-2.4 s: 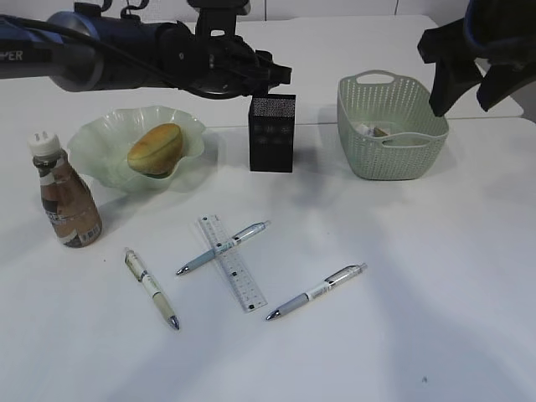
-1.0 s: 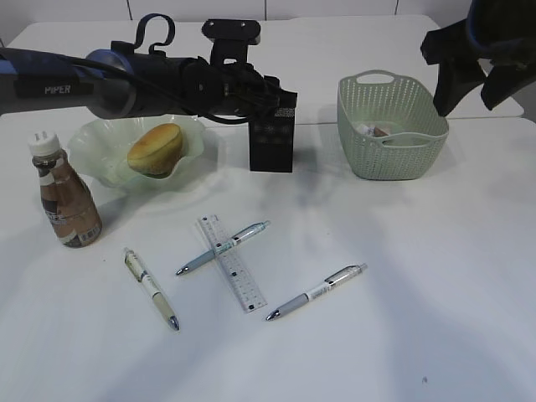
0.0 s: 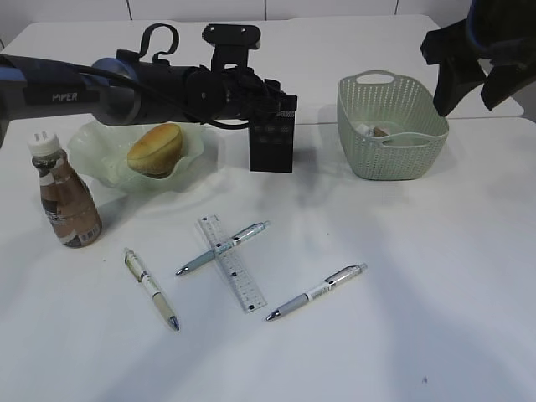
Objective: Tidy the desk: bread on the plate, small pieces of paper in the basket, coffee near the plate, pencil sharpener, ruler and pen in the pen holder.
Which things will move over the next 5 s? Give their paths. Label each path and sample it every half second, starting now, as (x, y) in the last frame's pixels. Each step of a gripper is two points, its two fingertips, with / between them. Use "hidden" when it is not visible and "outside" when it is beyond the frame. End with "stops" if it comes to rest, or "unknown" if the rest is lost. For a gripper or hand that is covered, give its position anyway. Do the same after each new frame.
robot's left gripper: (275, 97)/(293, 99) (274, 94)/(295, 96) (272, 95)/(298, 97) (268, 89)/(295, 94) (242, 73)/(267, 79) outside outside outside outside outside outside
robot's right gripper: (440, 109)/(483, 103) (440, 109)/(483, 103) (440, 109)/(483, 103) (440, 109)/(483, 103) (440, 109)/(483, 103) (422, 110)/(463, 108) (385, 113)/(426, 111) (335, 129)/(376, 124) (329, 130)/(370, 126) stops

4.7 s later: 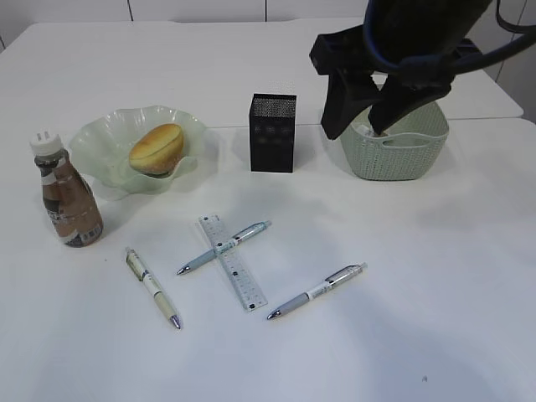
robot's right gripper: (327, 130)/(368, 127) (328, 147)/(368, 143) (317, 179)/(356, 174) (250, 214)/(289, 210) (232, 230)/(279, 226) (222, 222)/(268, 219) (220, 245)/(263, 239) (226, 261)/(267, 250) (222, 239)/(263, 228) (205, 237)/(245, 225) (206, 249)/(247, 237)

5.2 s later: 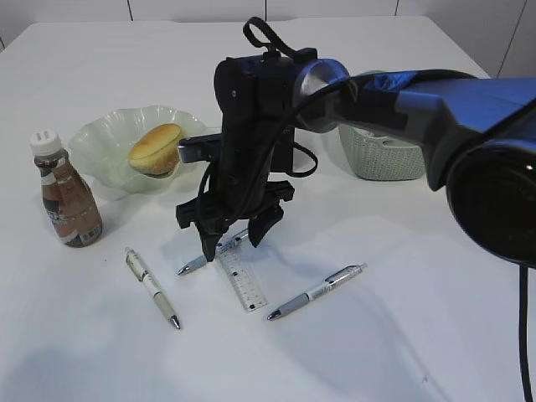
clear plastic ruler: (232, 263) (232, 263) (232, 263) (232, 263) (232, 263) (232, 263) (233, 262) (239, 258) (240, 259) (237, 251) (222, 210)
robot's right gripper: (208, 255)/(248, 242) (209, 262)/(249, 249) (210, 263)/(250, 251) (212, 263)/(251, 250) (213, 266)/(252, 253) (213, 267)/(253, 253) (214, 267)/(253, 253) (223, 264)/(249, 254) (226, 263)/(246, 255) (223, 258)/(243, 251) (214, 224)/(235, 218)

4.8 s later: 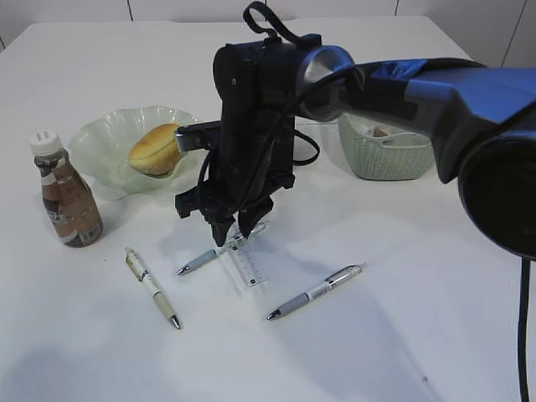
clear plastic ruler: (232, 235) (204, 158) (217, 122) (239, 84) (261, 43) (270, 21) (282, 9) (278, 30) (273, 20) (270, 30) (266, 55)
robot's right gripper: (218, 240)/(239, 233) (193, 166)/(215, 161) (206, 122)/(228, 116) (227, 99)/(248, 92) (247, 40)/(268, 34) (264, 32)/(283, 25) (278, 12)/(297, 6) (273, 39)/(291, 33) (266, 25)/(285, 19) (263, 33)/(282, 27) (260, 61)/(278, 55)

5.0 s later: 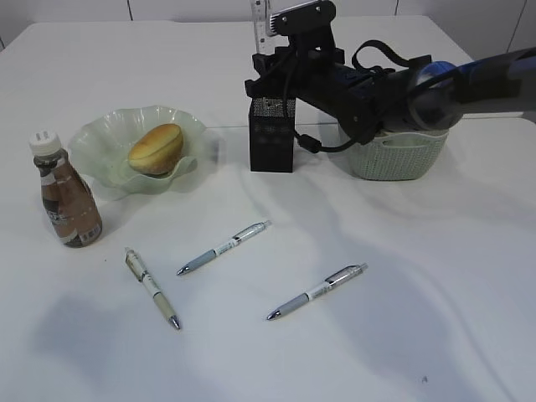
clear plastic ruler: (266, 55) (266, 59) (269, 69) (273, 80) (276, 102) (277, 121) stops
robot's right gripper: (260, 61)/(278, 55) (260, 64)/(277, 58) (261, 78)/(278, 72) (266, 81)/(284, 77) (266, 93)/(288, 87) (266, 96)/(294, 90) (268, 55)/(299, 49) outside (335, 20)/(378, 19) (335, 60)/(380, 63) (345, 79)/(393, 89)

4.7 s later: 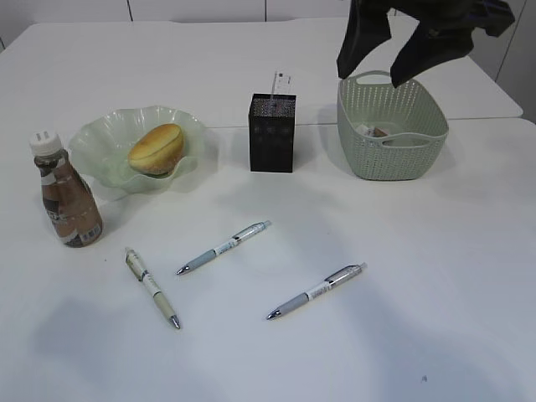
robot's left gripper: outside outside outside outside outside outside outside outside (41, 133)/(83, 156) (134, 130)/(167, 151) (187, 197)/(213, 221)
robot's right gripper: (339, 68)/(386, 76) (345, 79)/(393, 90) (336, 78)/(384, 92) (324, 78)/(371, 92) (324, 78)/(372, 92) (351, 82)/(399, 86) (410, 72)/(459, 63) (455, 143)/(497, 120) (471, 140)/(514, 118) (466, 145)/(508, 124) (466, 145)/(508, 124)

